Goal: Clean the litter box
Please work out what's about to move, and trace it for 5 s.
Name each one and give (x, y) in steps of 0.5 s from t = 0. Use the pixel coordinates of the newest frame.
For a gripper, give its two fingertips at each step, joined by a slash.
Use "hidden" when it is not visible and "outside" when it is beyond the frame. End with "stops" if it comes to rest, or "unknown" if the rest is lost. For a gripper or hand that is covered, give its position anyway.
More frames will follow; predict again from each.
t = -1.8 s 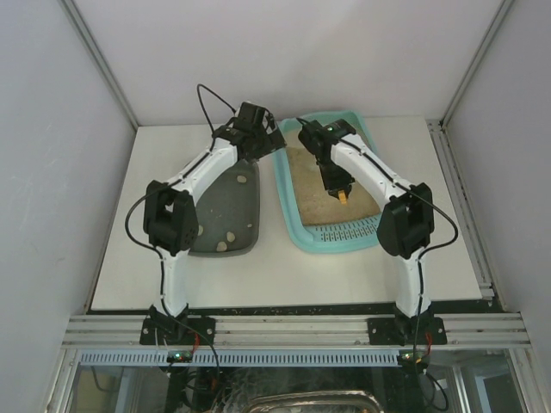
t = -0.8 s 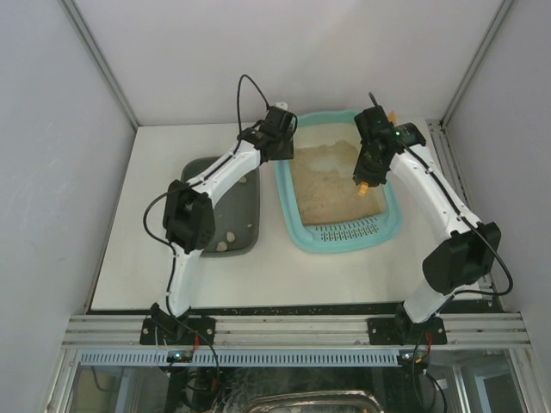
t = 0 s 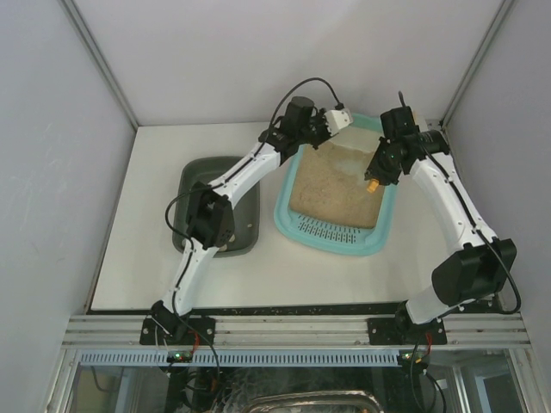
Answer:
turquoise litter box: (338, 182) (338, 182) (338, 182) (338, 182) (339, 184) (345, 195) (357, 211) (358, 216) stops
orange slotted scoop: (397, 146) (413, 148) (407, 152) (398, 154) (396, 152) (403, 151) (409, 159) (415, 172) (422, 163) (421, 148) (427, 143)
robot's left gripper: (333, 131)/(333, 131) (344, 105)/(352, 123) (282, 120)/(306, 130) (285, 166)/(310, 169) (287, 172)/(298, 177) (313, 160)/(318, 165) (340, 166)/(341, 172) (366, 151)/(360, 168) (322, 142)/(330, 164) (306, 208)/(315, 231) (330, 232)/(335, 261)
robot's right gripper: (371, 179)/(374, 181) (386, 176)/(389, 179) (382, 183)/(385, 186) (377, 180)/(380, 182) (372, 175)/(376, 178) (381, 175)/(385, 178) (379, 189)/(382, 192) (387, 201)/(390, 204) (389, 193)/(392, 196) (387, 176)/(390, 179) (389, 171)/(392, 175)

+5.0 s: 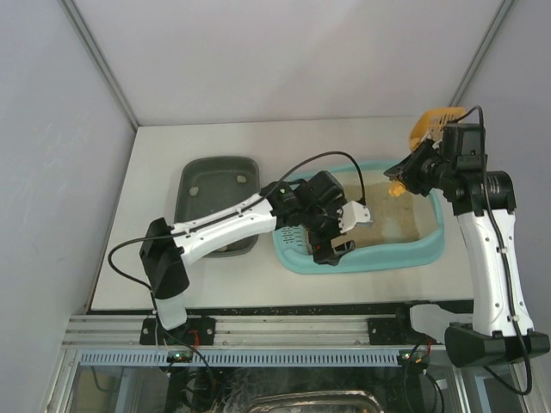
turquoise litter box: (358, 216) (358, 216) (361, 223) (357, 222) (359, 198) (365, 182) (358, 186) (350, 190) (346, 196) (345, 209) (345, 216)
orange slotted scoop: (428, 143) (444, 147) (465, 148) (466, 150) (431, 167) (387, 182) (386, 175) (372, 183) (354, 193) (351, 207) (349, 210)
gray-green litter clump: hidden hidden hidden hidden hidden hidden hidden (322, 157) (323, 160) (323, 170) hidden
robot's left gripper: (332, 234)/(337, 263) (338, 253)/(341, 278) (318, 257)/(317, 261) (295, 232)/(292, 235) (294, 187)/(289, 191) (306, 157)/(301, 163) (296, 181)/(292, 188) (295, 167)/(292, 174) (278, 105)/(291, 118) (298, 134)/(309, 138) (297, 162)/(307, 164)
robot's right gripper: (389, 173)/(393, 176) (397, 183)/(400, 186) (414, 178)/(417, 181) (420, 177)/(423, 180) (390, 197)/(393, 200) (362, 209)/(365, 212) (363, 204)/(367, 207) (355, 214)/(358, 216) (343, 223)/(347, 225) (342, 252)/(346, 253) (327, 219)/(331, 221)

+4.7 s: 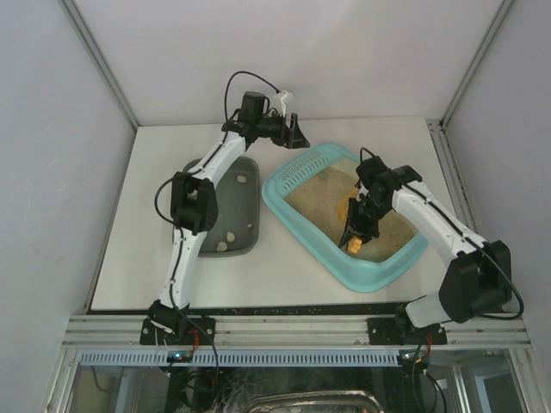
orange slotted scoop: (352, 215) (346, 205) (340, 195) (331, 188) (320, 187) (317, 190) (325, 198) (334, 201) (335, 198) (336, 195) (338, 190)
gray-green litter clump: (323, 176) hidden hidden hidden hidden hidden (322, 199) (323, 197) (324, 194) (326, 190) (328, 186)
robot's left gripper: (299, 141)/(310, 145) (298, 164)/(309, 165) (297, 165)/(307, 164) (295, 167)/(306, 166) (292, 166)/(303, 166) (291, 166)/(302, 165) (291, 166)/(302, 165) (287, 170)/(302, 170) (274, 169)/(291, 172) (268, 169)/(285, 174) (264, 173)/(281, 179)
robot's right gripper: (342, 247)/(346, 248) (326, 215)/(330, 217) (329, 216)/(332, 218) (312, 214)/(315, 216) (297, 208)/(300, 210) (295, 219)/(297, 221) (309, 230)/(312, 232) (322, 245)/(325, 247) (327, 238)/(330, 239) (325, 233)/(327, 234) (322, 230)/(323, 230)

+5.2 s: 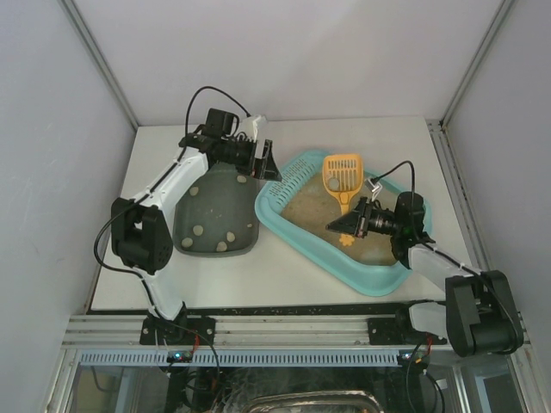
orange slotted scoop: (343, 188) (336, 195) (331, 189) (305, 173) (258, 161) (252, 176) (252, 178) (259, 169) (265, 159) (333, 135) (395, 138)
gray-green litter clump: (333, 183) (326, 193) (323, 189) (299, 175) (252, 161) hidden hidden hidden (206, 241) stops
robot's left gripper: (264, 173)/(281, 179) (263, 182)/(279, 188) (262, 186)/(278, 194) (216, 132)/(240, 134) (123, 133)/(154, 126) (128, 155)/(158, 147) (128, 152)/(158, 143) (143, 156)/(171, 148) (148, 152)/(176, 144) (229, 152)/(255, 166) (305, 184)/(314, 214)
robot's right gripper: (326, 226)/(327, 226) (322, 232)/(322, 232) (320, 236)/(321, 236) (307, 203)/(309, 202) (269, 207)/(272, 205) (274, 216)/(277, 213) (271, 217)/(273, 214) (267, 219)/(269, 216) (271, 202)/(273, 199) (353, 158)/(357, 157) (368, 179)/(372, 180)

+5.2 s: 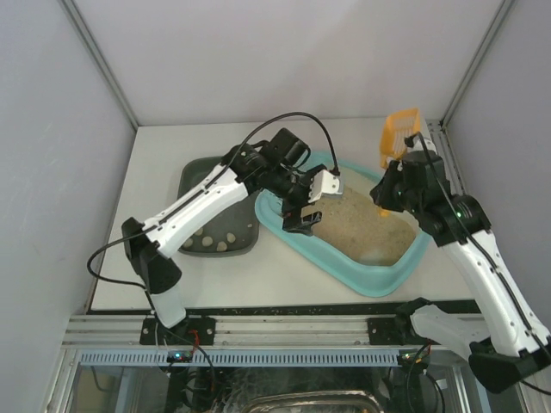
turquoise litter box: (344, 223) (344, 223) (344, 223) (343, 230) (338, 211) (338, 210) stops
orange slotted scoop: (397, 151) (428, 163) (439, 168) (440, 168) (394, 179) (347, 190) (315, 191) (311, 185) (310, 188) (304, 196) (311, 194)
robot's left gripper: (316, 203)/(313, 234) (334, 241)/(317, 266) (314, 251)/(312, 253) (290, 238)/(286, 240) (287, 217)/(283, 218) (299, 216)/(274, 231) (291, 153)/(291, 182) (257, 111)/(274, 117) (257, 110)/(277, 114) (249, 122)/(269, 120) (246, 129)/(265, 128)
robot's right gripper: (375, 192)/(379, 193) (393, 200)/(398, 202) (401, 204)/(406, 206) (404, 204)/(408, 206) (371, 217)/(375, 218) (334, 221)/(337, 222) (314, 219)/(318, 219) (321, 216)/(324, 216) (324, 217)/(328, 217) (309, 228)/(313, 228) (317, 228)/(321, 227)

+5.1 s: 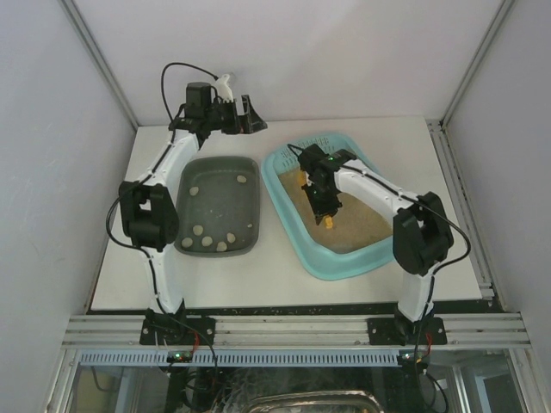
orange slotted scoop: (313, 193) (316, 198) (305, 197) (303, 194) (308, 191) (321, 186) (321, 199) (311, 192) (301, 195) (296, 194) (295, 196)
robot's left gripper: (247, 126)/(266, 125) (244, 121)/(264, 120) (243, 127)/(263, 126) (244, 131)/(265, 131) (245, 133)/(266, 135) (244, 139)/(266, 143) (257, 138)/(280, 142) (259, 145)/(282, 143) (260, 160)/(282, 154) stops
robot's right gripper: (321, 222)/(325, 221) (326, 232)/(330, 231) (299, 234)/(302, 234) (293, 236)/(296, 237) (301, 221)/(302, 222) (314, 222)/(317, 223) (326, 237)/(329, 237) (310, 231)/(314, 231) (299, 232)/(302, 232) (285, 232)/(287, 232) (285, 226)/(286, 228)

